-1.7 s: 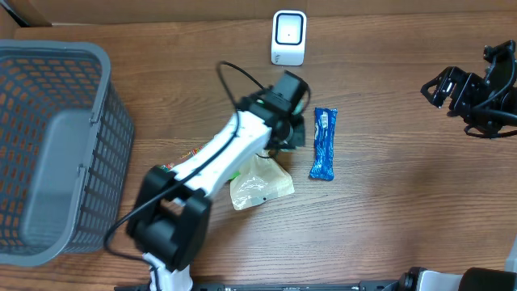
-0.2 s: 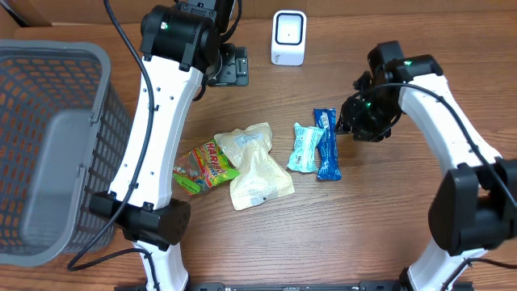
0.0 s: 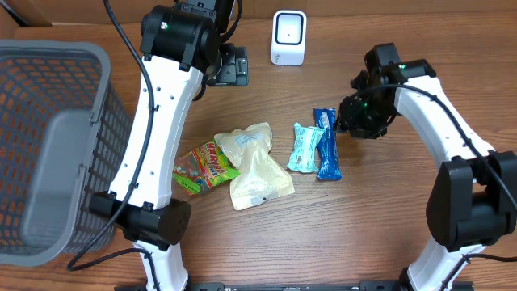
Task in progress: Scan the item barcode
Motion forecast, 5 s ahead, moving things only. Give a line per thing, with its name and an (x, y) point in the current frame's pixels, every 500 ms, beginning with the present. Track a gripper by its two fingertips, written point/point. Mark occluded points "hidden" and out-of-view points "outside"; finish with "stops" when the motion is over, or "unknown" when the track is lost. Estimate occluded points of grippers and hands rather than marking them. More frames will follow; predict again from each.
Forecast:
blue snack bar wrapper: (326, 144) (324, 144) (322, 144) (332, 144) (339, 130) (338, 111) (333, 105) (328, 104) (323, 102) (328, 108) (341, 120)
robot's left gripper: (187, 76)/(234, 74) (187, 76)/(234, 74) (187, 76)/(234, 74) (187, 76)/(234, 74) (187, 76)/(234, 74) (187, 76)/(234, 74) (189, 74)/(236, 72) (157, 75)/(205, 65) (115, 77)/(163, 58) stops
robot's right gripper: (334, 130)/(350, 135) (334, 147)/(344, 149) (322, 136)/(345, 143) (329, 144)/(331, 145) (344, 138)/(345, 138) (344, 105)/(344, 105) (333, 108)/(333, 108) (331, 106)/(331, 106) (320, 109)/(320, 109) (338, 108)/(338, 108) (340, 125)/(345, 125)

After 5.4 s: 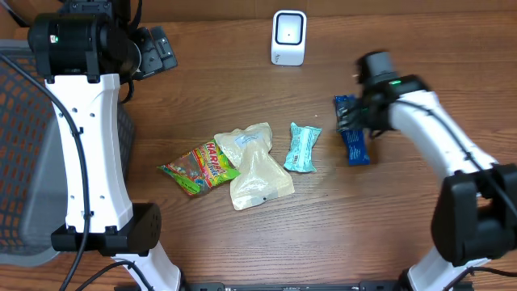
blue snack bar wrapper: (351, 130) (351, 130) (349, 131) (361, 131) (369, 130) (364, 136) (369, 141) (369, 139) hidden hidden hidden
robot's right gripper: (346, 120)/(382, 121) (355, 133)/(372, 142) (348, 143)/(354, 147) (356, 143)/(357, 143) (372, 142)/(373, 142) (354, 148)/(386, 129) (368, 101)/(393, 102) (355, 114)/(370, 112) (357, 118)/(365, 117) (367, 111)/(367, 111) (331, 19)/(331, 19)

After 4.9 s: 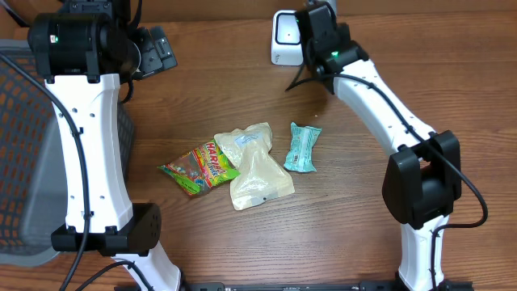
blue snack bar wrapper: hidden (318, 34) (309, 32) (304, 31) (308, 31) (310, 34) (314, 41) hidden (391, 123) (422, 135) (453, 151)
robot's right gripper: (330, 32)/(330, 32) (321, 9)/(321, 9) (302, 24)/(302, 24) (291, 20)/(291, 20) (301, 22)/(301, 22) (301, 24)/(301, 24) (303, 32)/(303, 32) (296, 64)/(296, 64) (358, 93)/(358, 93) (444, 122)/(444, 122) (451, 110)/(471, 144)

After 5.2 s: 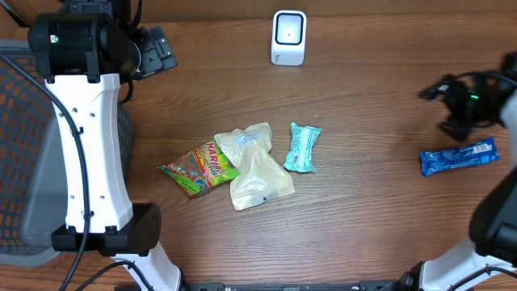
small teal packet: (302, 148) (299, 150) (299, 151) (317, 149) (322, 155) (319, 160) (311, 148) (300, 100) (295, 48) hidden (292, 7)
robot's right gripper: (415, 96)/(435, 124) (304, 116)/(324, 125) (307, 132)/(310, 134) (340, 133)/(340, 133) (330, 140)/(364, 141) (327, 154)/(348, 153) (318, 154)/(319, 154) (314, 89)/(314, 89) (312, 46)/(312, 45) (316, 3)/(317, 3) (298, 13)/(298, 13)

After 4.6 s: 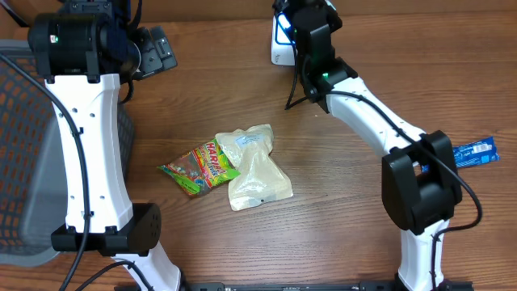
small teal packet: hidden (292, 7) (296, 10) (297, 12) (297, 10) (311, 46) (345, 86) (384, 111) (426, 124) (443, 129) (443, 129)
robot's right gripper: (315, 1)/(315, 1) (295, 12)/(295, 12) (300, 6)/(300, 6) (299, 10)/(299, 10) (300, 8)/(300, 8) (290, 38)/(290, 38) (336, 110)/(336, 110) (446, 105)/(447, 106) (440, 109)/(470, 137) (322, 97)/(351, 106) (251, 144)/(278, 141)

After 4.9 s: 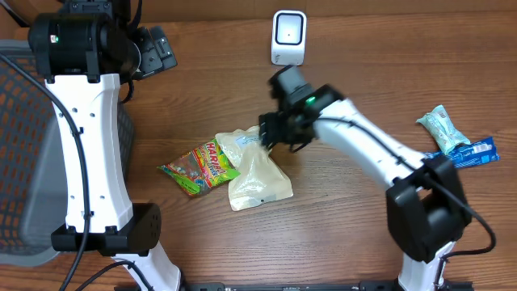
beige plastic pouch: (254, 167) (261, 165) (268, 163) (287, 150) (294, 145) (293, 145) (278, 151) (278, 145) (289, 138) (296, 137) (299, 136)
robot's right gripper: (261, 138)/(288, 137) (236, 170)/(260, 162) (266, 166)/(266, 166) (275, 136)/(295, 132) (247, 138)/(271, 120) (275, 124)/(282, 116) (271, 131)/(271, 131) (281, 94)/(281, 94) (308, 108)/(313, 110) (313, 86)/(340, 95) (312, 126)/(333, 134)

